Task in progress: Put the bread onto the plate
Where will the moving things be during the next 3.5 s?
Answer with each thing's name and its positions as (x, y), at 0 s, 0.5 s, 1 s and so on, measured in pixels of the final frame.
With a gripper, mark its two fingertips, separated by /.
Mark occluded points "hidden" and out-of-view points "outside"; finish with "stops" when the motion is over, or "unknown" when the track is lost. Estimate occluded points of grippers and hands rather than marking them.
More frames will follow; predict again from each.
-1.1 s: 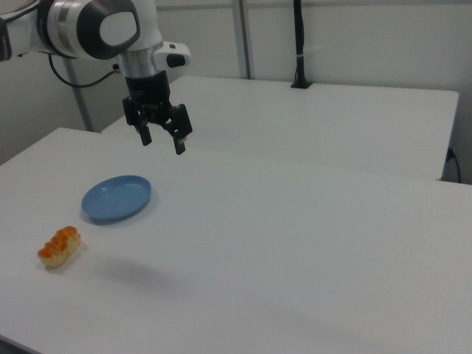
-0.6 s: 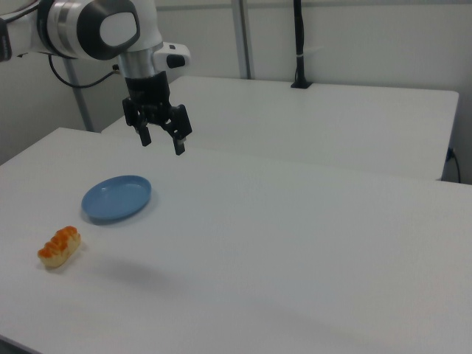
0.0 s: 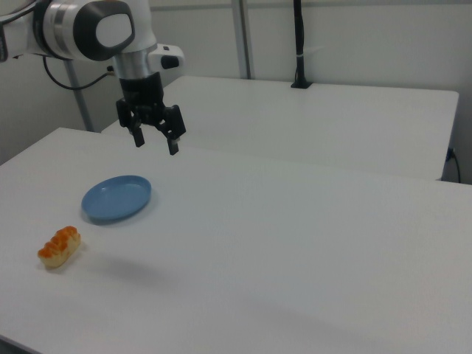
golden bread loaf: (59, 247) (59, 247) (59, 247) (60, 243) (62, 238) (79, 224) (96, 209) (113, 195)
gripper: (172, 153)/(141, 146) (116, 170)/(83, 168) (76, 208)/(45, 207) (72, 236)/(49, 235) (69, 234)/(60, 234) (96, 176)/(88, 175) (121, 187)/(110, 186) (120, 179)/(97, 177)

